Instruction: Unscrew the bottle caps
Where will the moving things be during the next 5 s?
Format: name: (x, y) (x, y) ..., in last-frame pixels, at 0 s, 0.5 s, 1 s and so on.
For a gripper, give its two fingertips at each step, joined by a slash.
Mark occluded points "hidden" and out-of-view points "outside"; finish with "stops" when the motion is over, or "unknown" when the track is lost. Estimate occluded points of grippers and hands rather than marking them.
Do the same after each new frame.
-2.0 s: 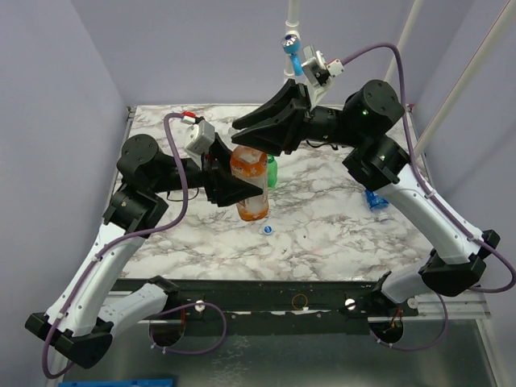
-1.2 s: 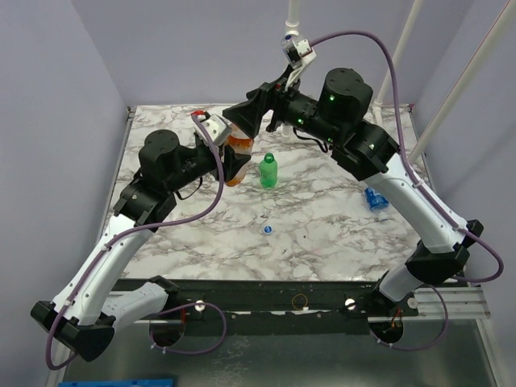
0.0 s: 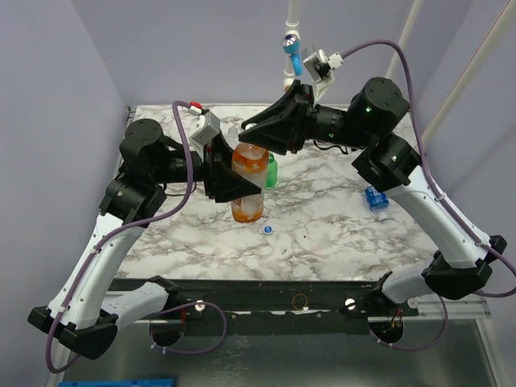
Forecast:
orange-labelled bottle: (249, 180) (249, 183) (240, 176) (228, 160) (229, 158) (230, 159) (227, 164) (233, 158) (230, 151) (229, 149) (234, 157)
white bottle cap: (250, 129) (253, 135) (256, 138) hidden hidden hidden hidden hidden hidden hidden (245, 110)
robot's left gripper: (260, 174)/(261, 189) (261, 196)/(256, 210) (245, 155)/(253, 169) (231, 154)/(242, 166) (231, 150)/(243, 162) (232, 149)/(243, 161) (231, 144)/(252, 163) (244, 159)/(250, 165) (237, 149)/(245, 157) (237, 149)/(246, 157) (246, 156)/(253, 165)
robot's right gripper: (239, 135)/(240, 127) (254, 158)/(249, 150) (235, 92)/(250, 68) (223, 112)/(248, 98) (234, 104)/(261, 94) (228, 117)/(238, 113) (230, 122)/(237, 119) (238, 115)/(244, 112) (238, 102)/(253, 98) (234, 100)/(240, 98) (233, 107)/(239, 103)

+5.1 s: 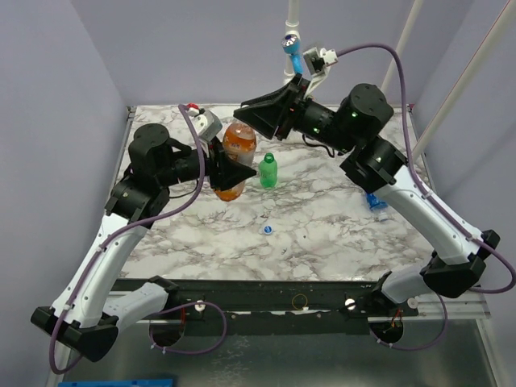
orange-labelled bottle: (235, 159) (243, 187) (237, 156) (234, 147) (243, 162) (245, 180) (237, 156) (235, 152) (244, 161) (244, 192) (242, 160)
white bottle cap: (245, 110) (260, 139) (247, 114) hidden hidden (262, 133) (248, 118) hidden hidden (264, 148) (256, 122)
robot's left gripper: (251, 161)/(257, 171) (261, 196)/(257, 207) (253, 154)/(258, 165) (243, 144)/(252, 154) (259, 166)/(263, 176) (263, 191)/(261, 201) (246, 154)/(252, 163) (241, 148)/(248, 155) (258, 164)/(262, 173) (262, 204)/(259, 214) (252, 161)/(257, 170)
robot's right gripper: (235, 112)/(239, 107) (250, 150)/(246, 139) (240, 102)/(254, 78) (235, 95)/(242, 91) (238, 114)/(241, 107) (248, 152)/(245, 115) (242, 103)/(262, 83) (237, 102)/(246, 96) (245, 116)/(248, 110) (254, 160)/(247, 143) (237, 94)/(255, 73)

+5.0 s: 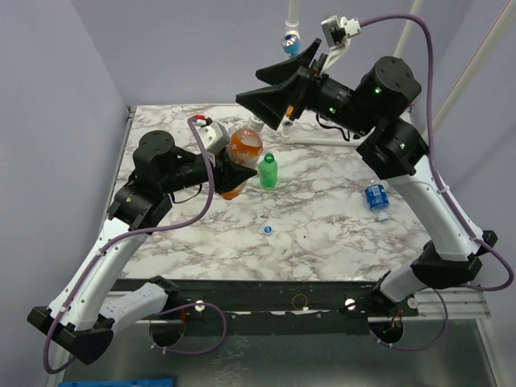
orange-labelled bottle: (242, 160) (235, 151) (232, 147) (239, 156) (244, 180) (240, 159) (238, 153) (238, 153) (239, 154) stops
white bottle cap: (256, 122) (249, 113) hidden hidden (262, 140) (252, 120) (249, 112) (247, 108) hidden hidden hidden
robot's left gripper: (252, 161)/(257, 170) (240, 149)/(247, 156) (239, 146)/(246, 154) (248, 151)/(255, 159) (263, 198)/(261, 208) (252, 157)/(257, 165) (240, 144)/(247, 152) (247, 152)/(253, 160) (263, 200)/(261, 210) (261, 173)/(263, 182) (252, 157)/(257, 165)
robot's right gripper: (238, 95)/(256, 73) (234, 96)/(253, 87) (234, 101)/(248, 95) (238, 101)/(243, 97) (252, 149)/(249, 138) (240, 101)/(258, 79) (235, 103)/(247, 96) (241, 110)/(245, 105) (257, 161)/(251, 151) (252, 130)/(259, 99) (245, 121)/(255, 104)

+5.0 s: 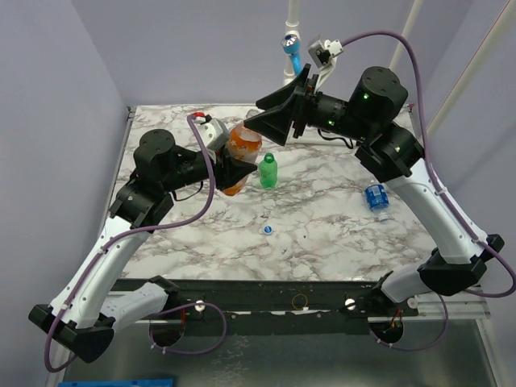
orange-labelled bottle: (241, 156) (252, 159) (284, 156) (319, 152) (324, 156) (326, 157) stops
white bottle cap: hidden (310, 195) (310, 191) (298, 188) stops
clear bottle with blue label: (371, 185) (371, 185) (371, 185) (371, 185) (371, 185) (371, 185) (371, 185) (371, 185) (371, 185) (367, 189) (359, 177)
blue and white bottle cap: (383, 217) (383, 217) (383, 217) (383, 217) (383, 217) hidden hidden (383, 217) (383, 217) (369, 218) (359, 211)
robot's left gripper: (252, 157)/(257, 165) (245, 151)/(262, 178) (231, 176)/(248, 203) (226, 173)/(245, 198) (226, 173)/(245, 198) (228, 174)/(246, 199) (229, 175)/(247, 201) (229, 174)/(247, 200) (230, 172)/(247, 199) (231, 174)/(248, 201) (237, 176)/(250, 206)
robot's right gripper: (245, 121)/(255, 104) (251, 123)/(253, 121) (289, 125)/(294, 123) (326, 125)/(332, 124) (329, 130)/(335, 130) (326, 134)/(339, 133) (321, 133)/(349, 132) (373, 130)/(402, 141) (366, 172)/(390, 185) (360, 188)/(383, 200) (359, 188)/(374, 197)

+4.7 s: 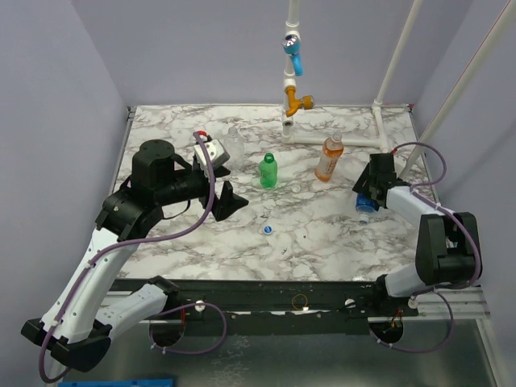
clear bottle with blue label: (366, 190) (354, 167) (329, 150) (269, 158) (242, 168) (234, 174) (231, 163) (228, 147) (228, 145) (231, 152) (233, 158)
blue and white bottle cap: (364, 219) (356, 205) (339, 195) (296, 198) (275, 203) (271, 200) (274, 185) hidden hidden (239, 112) hidden
robot's left gripper: (233, 174)/(249, 201) (241, 174)/(251, 207) (245, 156)/(246, 191) (253, 155)/(251, 176) (249, 151)/(245, 172) (242, 160)/(240, 170) (231, 137)/(238, 154) (230, 141)/(243, 152) (234, 141)/(248, 154) (231, 130)/(253, 152) (243, 145)/(254, 160)
robot's right gripper: (361, 189)/(378, 199) (360, 181)/(374, 190) (333, 147)/(341, 148) (272, 156)/(280, 155) (240, 180)/(249, 176) (232, 184)/(247, 175) (246, 138)/(268, 120) (233, 109)/(255, 89) (228, 101)/(234, 96) (227, 116)/(232, 110) (225, 126)/(229, 118)

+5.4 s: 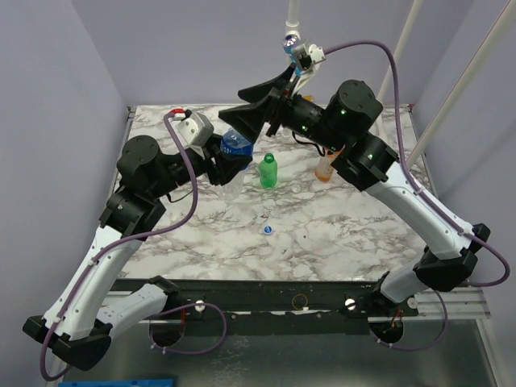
clear bottle with blue label: (234, 160) (226, 151) (229, 155) (240, 172) (237, 176) (226, 142) (225, 142) (234, 155) (241, 190) (233, 154) (228, 142)
blue and white bottle cap: hidden hidden hidden hidden (249, 139) hidden hidden hidden (254, 147) (243, 116) hidden
robot's left gripper: (241, 142)/(251, 155) (231, 133)/(244, 143) (233, 135)/(245, 146) (256, 159)/(258, 176) (254, 160)/(256, 176) (231, 123)/(243, 136) (229, 123)/(242, 135) (245, 138)/(253, 151) (259, 175)/(258, 190) (241, 134)/(251, 147) (231, 123)/(243, 134)
robot's right gripper: (219, 112)/(237, 93) (213, 110)/(231, 99) (217, 108)/(224, 104) (231, 146)/(227, 134) (230, 134)/(235, 98) (216, 105)/(238, 86) (219, 100)/(226, 95) (223, 116)/(227, 107) (241, 157)/(236, 143) (231, 95)/(253, 71) (221, 98)/(241, 85)

